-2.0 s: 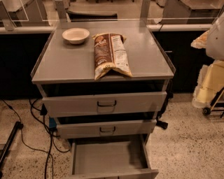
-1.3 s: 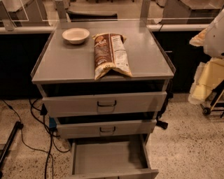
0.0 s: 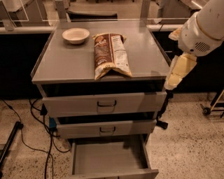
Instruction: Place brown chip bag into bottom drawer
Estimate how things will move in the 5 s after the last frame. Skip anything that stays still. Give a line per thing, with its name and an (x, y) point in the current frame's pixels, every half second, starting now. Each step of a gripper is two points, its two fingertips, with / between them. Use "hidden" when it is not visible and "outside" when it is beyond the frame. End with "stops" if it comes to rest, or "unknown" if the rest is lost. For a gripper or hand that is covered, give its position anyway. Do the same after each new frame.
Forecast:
robot gripper: (169, 87)/(170, 37) (159, 81)/(159, 32) (148, 71)/(147, 27) (139, 68)/(139, 25) (129, 64)/(131, 24) (121, 62)/(123, 24) (114, 64)/(115, 27) (112, 66)/(111, 31) (111, 69)/(110, 34) (111, 72)/(110, 38) (112, 75)/(110, 42)

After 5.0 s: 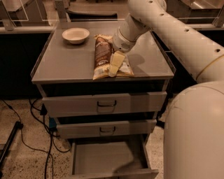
brown chip bag: (112, 57) (112, 57) (112, 56) (110, 54) (107, 48) (104, 45) (104, 45) (111, 44) (121, 45) (137, 57) (140, 64)
robot gripper: (112, 75)/(110, 42) (110, 73)/(109, 47) (109, 70)/(109, 52) (108, 66)/(108, 54) (105, 56)/(106, 48) (103, 49)/(104, 43) (103, 48)/(104, 42) (110, 45)/(111, 40) (120, 46)/(121, 40) (133, 57)/(134, 51) (135, 64)/(136, 57)

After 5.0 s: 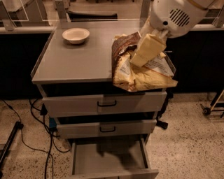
brown chip bag: (140, 64) (140, 77) (141, 100) (140, 121) (133, 128) (128, 133) (128, 134) (126, 138) (127, 144) (124, 148) (122, 152)
robot gripper: (135, 64)/(136, 57) (135, 77)/(136, 71) (137, 100)/(138, 94) (136, 122)/(137, 116) (129, 130)/(130, 124) (125, 136)/(126, 130) (125, 136)/(127, 130) (124, 140)/(125, 135) (125, 144)/(126, 139) (123, 148)/(124, 144) (121, 153)/(122, 148)

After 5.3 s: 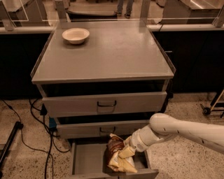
brown chip bag: (120, 155) (124, 154) (127, 155) (125, 157) (125, 158) (124, 156) (122, 154) (123, 154) (124, 153) (123, 152) (121, 150)
robot gripper: (120, 155)/(121, 150) (123, 155)/(124, 150) (126, 156)/(127, 151) (125, 158)/(126, 153) (125, 159)/(125, 154) (124, 158)/(124, 153) (121, 157)/(122, 152) (122, 157)/(123, 152) (123, 156)/(124, 152) (122, 154)/(123, 150) (120, 152)/(121, 148)

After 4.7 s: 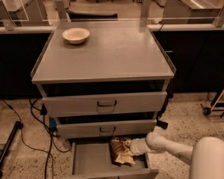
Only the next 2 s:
robot gripper: (122, 154)/(123, 150) (120, 152)/(121, 148) (120, 152)/(121, 148) (121, 155)/(122, 145) (123, 163)/(125, 137)

